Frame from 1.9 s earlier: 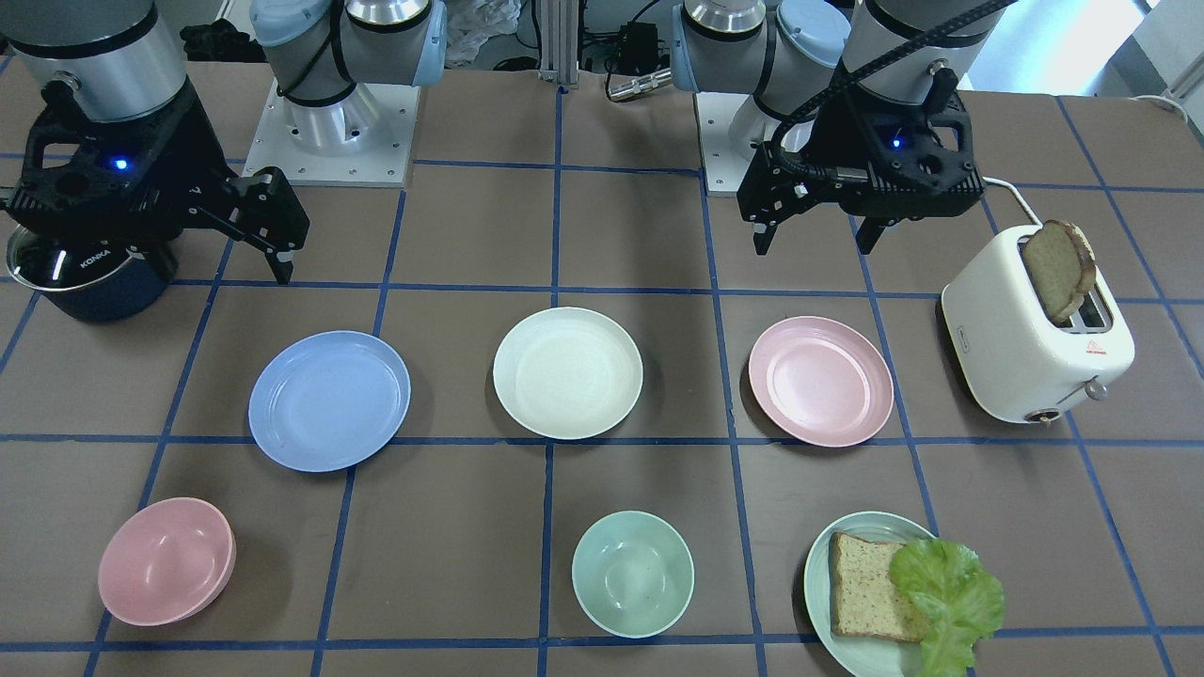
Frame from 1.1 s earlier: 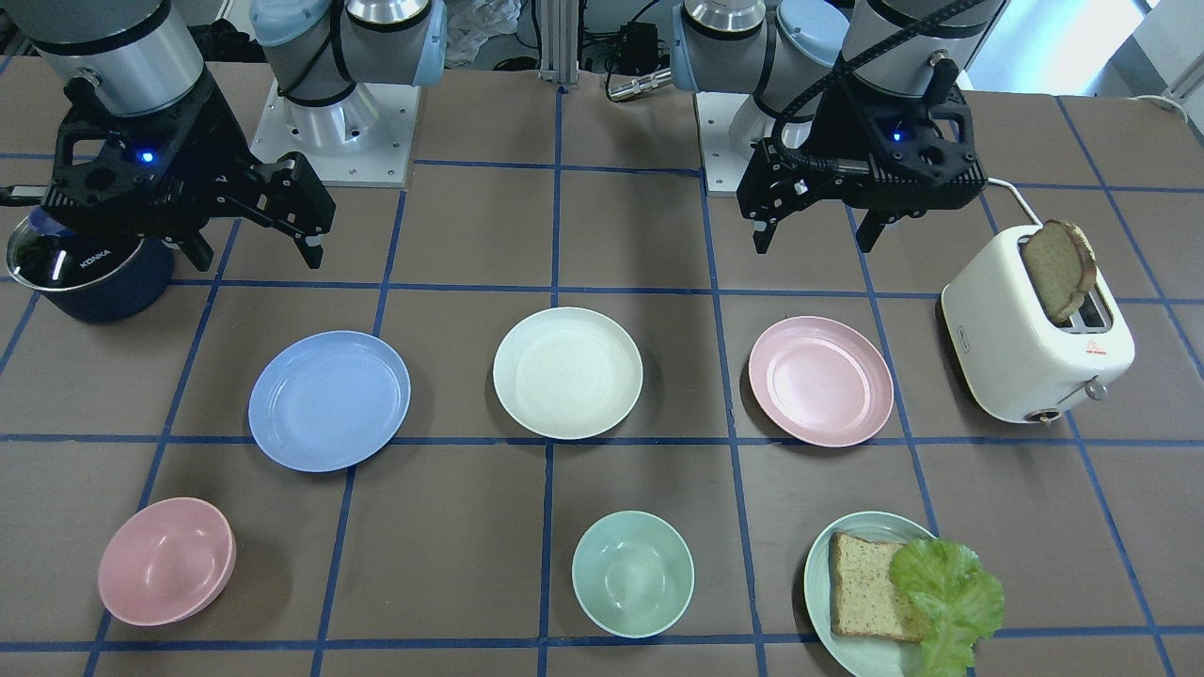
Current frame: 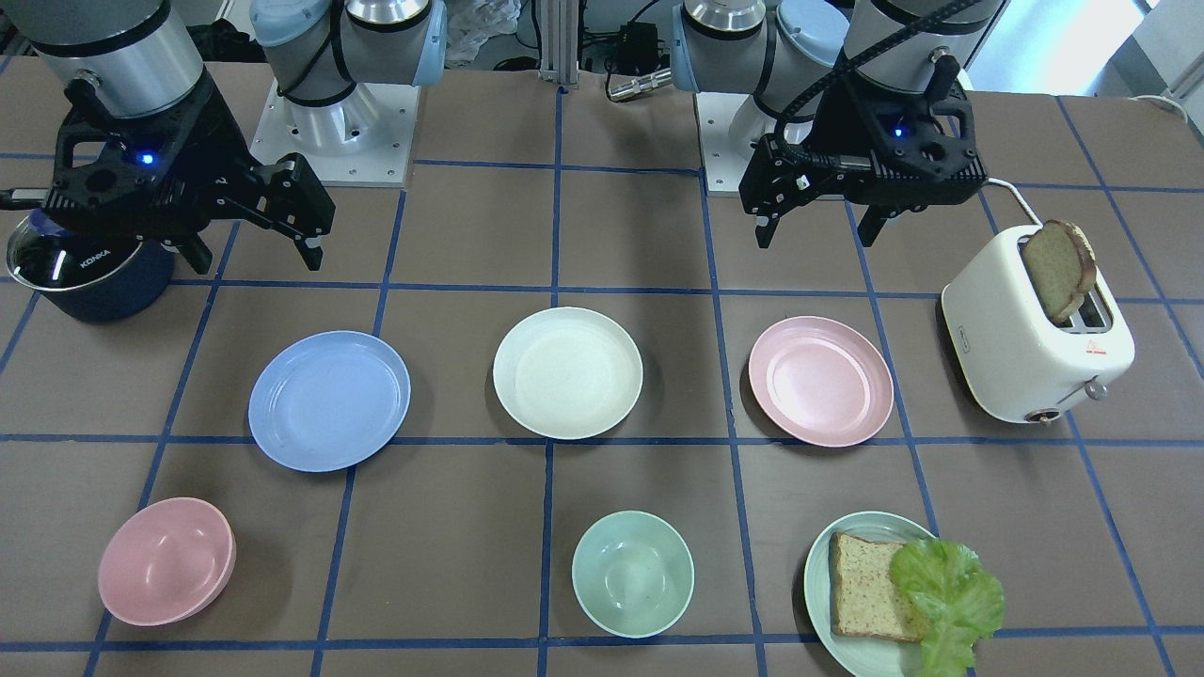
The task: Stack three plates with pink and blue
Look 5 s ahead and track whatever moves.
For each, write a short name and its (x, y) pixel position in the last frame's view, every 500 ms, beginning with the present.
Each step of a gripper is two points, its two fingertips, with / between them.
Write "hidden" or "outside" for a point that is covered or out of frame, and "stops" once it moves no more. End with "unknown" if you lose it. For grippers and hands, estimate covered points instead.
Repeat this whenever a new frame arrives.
pink plate: (820, 380) (820, 380) (820, 380) (820, 380) (820, 380) (820, 380) (819, 383) (791, 379) (752, 372) (682, 359) (613, 347)
robot's left gripper: (857, 243)/(764, 245) (843, 246)/(756, 248) (822, 291)/(746, 292) (794, 333)/(727, 330) (780, 369)/(718, 365) (771, 378)/(729, 375) (750, 375)/(747, 374) (738, 367)/(735, 367) (671, 349)/(667, 349) (577, 318)/(573, 318) (516, 322)/(513, 322)
robot's right gripper: (314, 264)/(213, 267) (316, 264)/(215, 268) (311, 268)/(209, 271) (291, 280)/(192, 286) (261, 293)/(168, 301) (262, 329)/(176, 338) (256, 351)/(177, 358) (261, 377)/(193, 383) (268, 382)/(210, 388) (283, 388)/(233, 392) (282, 400)/(237, 404)

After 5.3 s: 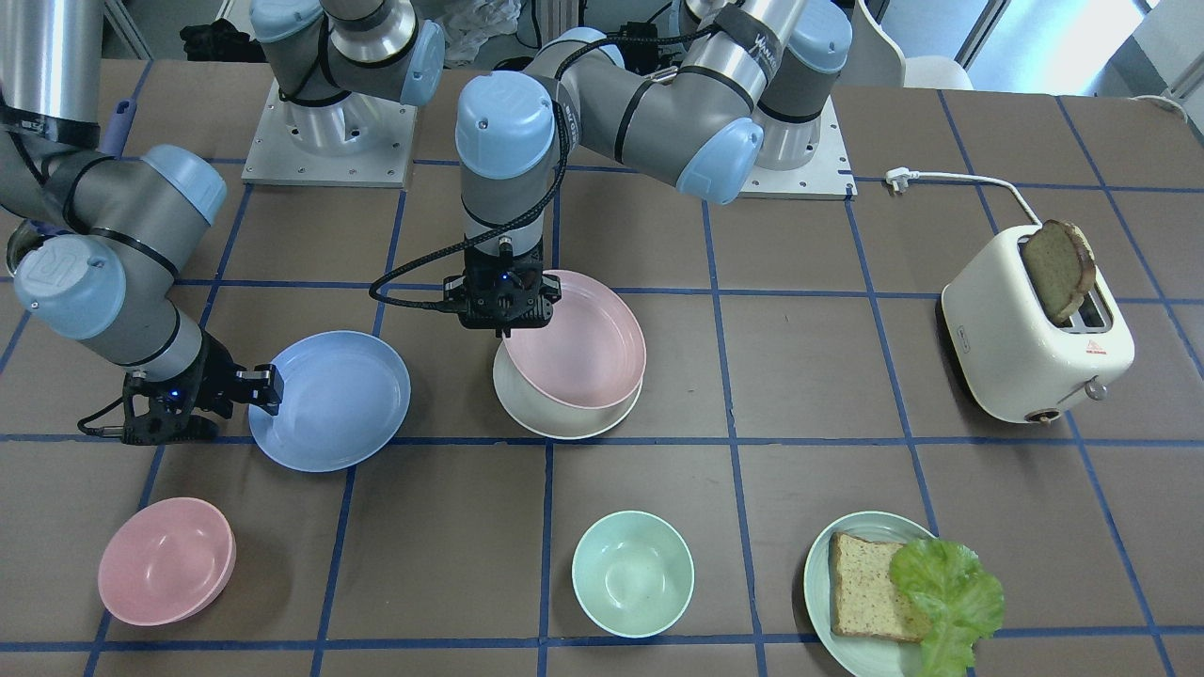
pink plate: (574, 340) (572, 351) (571, 361) stops
blue plate: (329, 401) (329, 401) (329, 401) (328, 404) (327, 407) (327, 404) (327, 402) (366, 397) (430, 391) (475, 388) (510, 385)
robot's left gripper: (508, 328)/(505, 328) (509, 344)/(505, 344) (533, 349)/(482, 352) (617, 334)/(538, 343) (748, 282)/(663, 286) (790, 235)/(703, 234) (825, 219)/(735, 221) (833, 226)/(744, 230) stops
robot's right gripper: (277, 409)/(235, 412) (275, 411)/(237, 414) (271, 411)/(245, 412) (258, 411)/(255, 412) (257, 410)/(254, 410) (259, 404)/(257, 405) (249, 403)/(246, 403) (265, 397)/(262, 397) (351, 379)/(348, 379) (416, 361)/(413, 361) (451, 363)/(448, 363)

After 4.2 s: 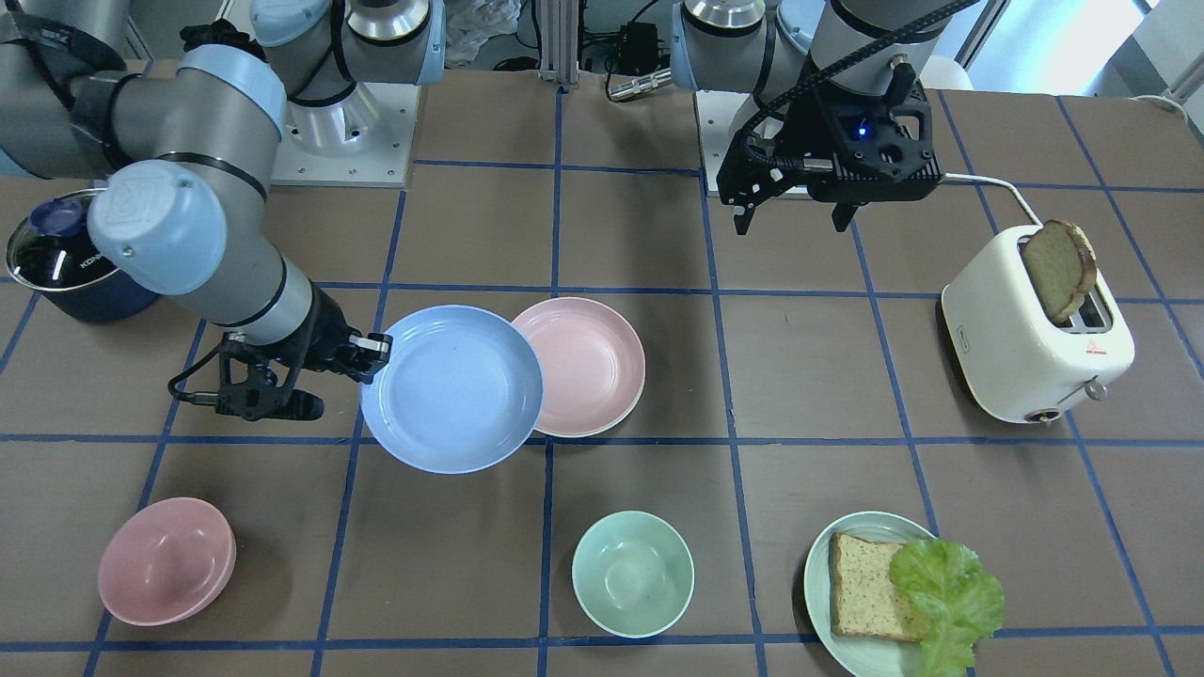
blue plate: (451, 389) (487, 387) (522, 384) (557, 382) (563, 379) (567, 377) (570, 374) stops
robot's right gripper: (381, 372)/(378, 372) (425, 359)/(422, 358) (461, 366)/(459, 365) (483, 363)/(481, 362) (496, 357)/(493, 356) (498, 356)/(495, 356) stops

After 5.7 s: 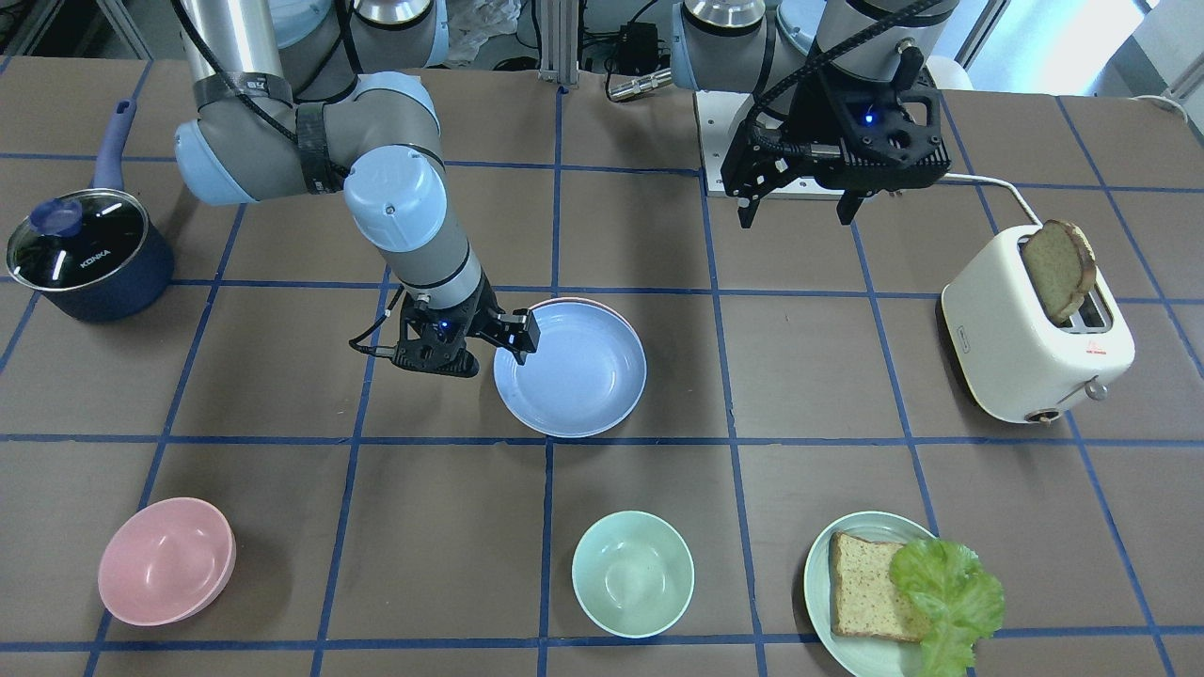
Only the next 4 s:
robot's right gripper: (519, 356)/(470, 351) (522, 360)/(453, 357) (505, 339)/(431, 340) (486, 307)/(409, 313) (465, 281)/(384, 290) (416, 240)/(327, 247) (378, 218)/(284, 223) (358, 205)/(262, 211) (347, 206)/(251, 210)

